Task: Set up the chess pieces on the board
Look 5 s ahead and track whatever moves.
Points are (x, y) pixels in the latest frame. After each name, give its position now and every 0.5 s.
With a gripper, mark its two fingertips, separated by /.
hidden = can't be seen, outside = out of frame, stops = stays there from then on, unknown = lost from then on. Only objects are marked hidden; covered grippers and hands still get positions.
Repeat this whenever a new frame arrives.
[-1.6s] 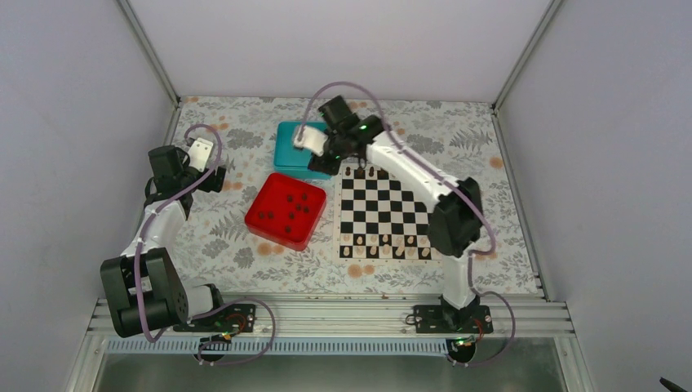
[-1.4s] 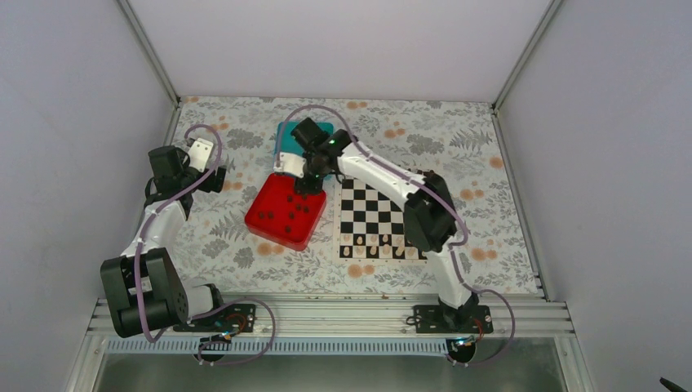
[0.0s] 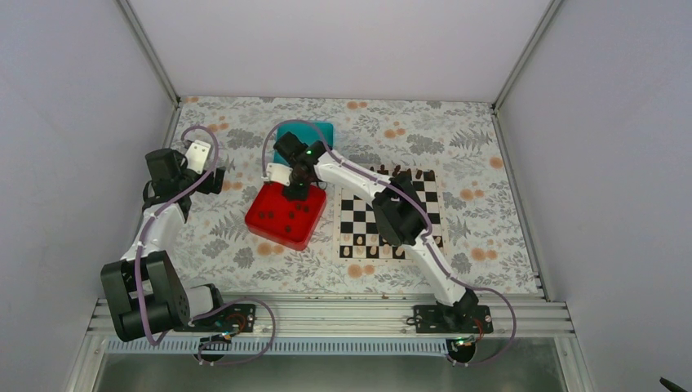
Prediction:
robot's right gripper: (288, 199)/(291, 188) (290, 199)/(291, 195) (288, 191)/(289, 188) (331, 167)/(333, 165) (347, 178)/(348, 175) (348, 180)/(350, 178) (347, 180)/(349, 178) (347, 181)/(348, 178) (347, 182)/(349, 180) (347, 181)/(351, 176) (327, 157)/(331, 148)

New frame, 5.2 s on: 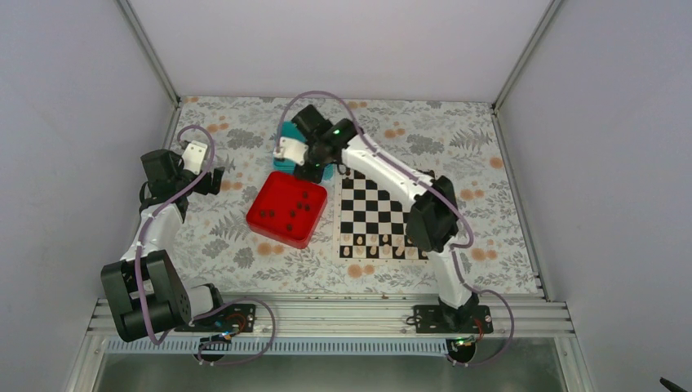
robot's right gripper: (299, 177)/(302, 167) (295, 205)/(297, 195) (293, 214)/(295, 204) (293, 216)/(294, 206) (292, 215)/(293, 210) (291, 205)/(291, 202) (348, 169)/(349, 166) (358, 183)/(360, 181) stops

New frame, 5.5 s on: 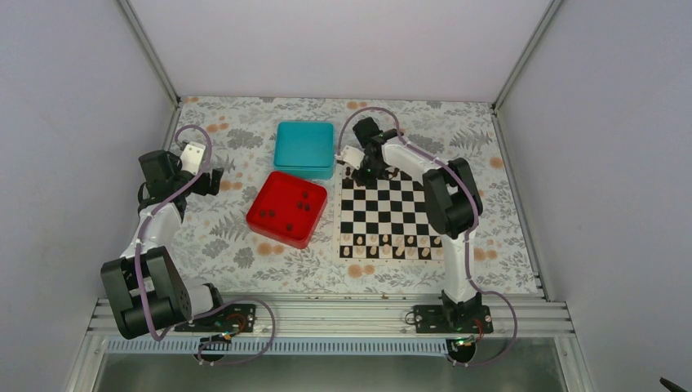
robot's right gripper: (359, 183)/(361, 178) (328, 168)/(331, 161) (292, 196)/(294, 188) (296, 206)/(297, 198) (297, 206)/(299, 197) (299, 207)/(300, 202) (298, 200)/(299, 197) (359, 162)/(361, 160) (371, 183)/(373, 181) stops

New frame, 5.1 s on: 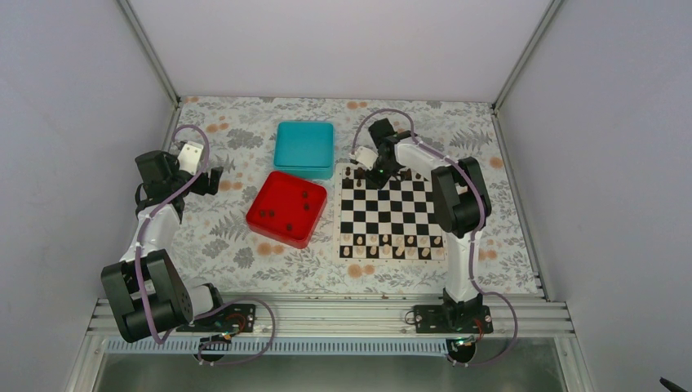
robot's right gripper: (370, 185)/(373, 181) (365, 172)/(369, 167) (306, 164)/(310, 153) (300, 203)/(303, 192) (305, 209)/(307, 198) (306, 212)/(308, 202) (306, 209)/(307, 205) (320, 175)/(321, 171) (385, 186)/(386, 184) stops

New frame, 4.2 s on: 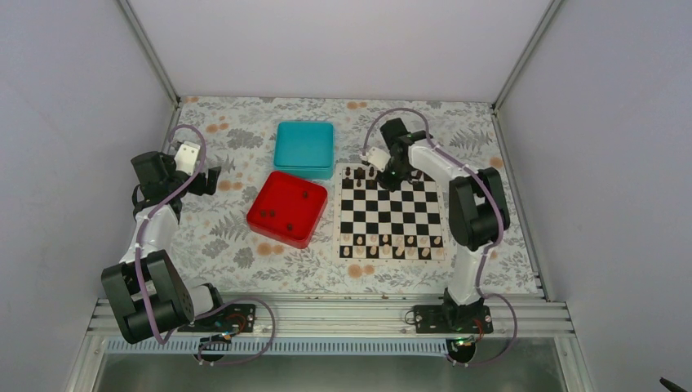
robot's right gripper: (383, 186)/(385, 183) (381, 183)/(383, 180) (384, 183)/(386, 181) (384, 186)/(385, 184) (383, 186)/(386, 182) (382, 186)/(386, 181) (351, 162)/(355, 154) (301, 191)/(303, 181) (300, 196)/(302, 185) (304, 199)/(306, 188) (305, 201)/(306, 190)

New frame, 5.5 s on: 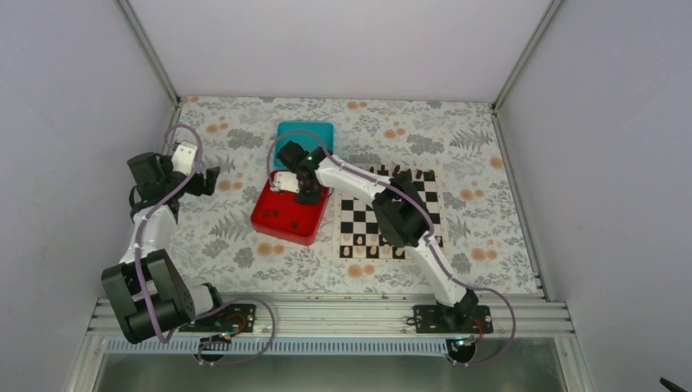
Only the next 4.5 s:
robot's right gripper: (306, 198)/(307, 195) (313, 177)/(314, 174) (395, 168)/(397, 165) (397, 181)/(398, 179) (395, 184)/(397, 182) (395, 184)/(397, 182) (394, 181)/(399, 176) (362, 159)/(368, 149) (289, 181)/(292, 168) (275, 203)/(277, 187)

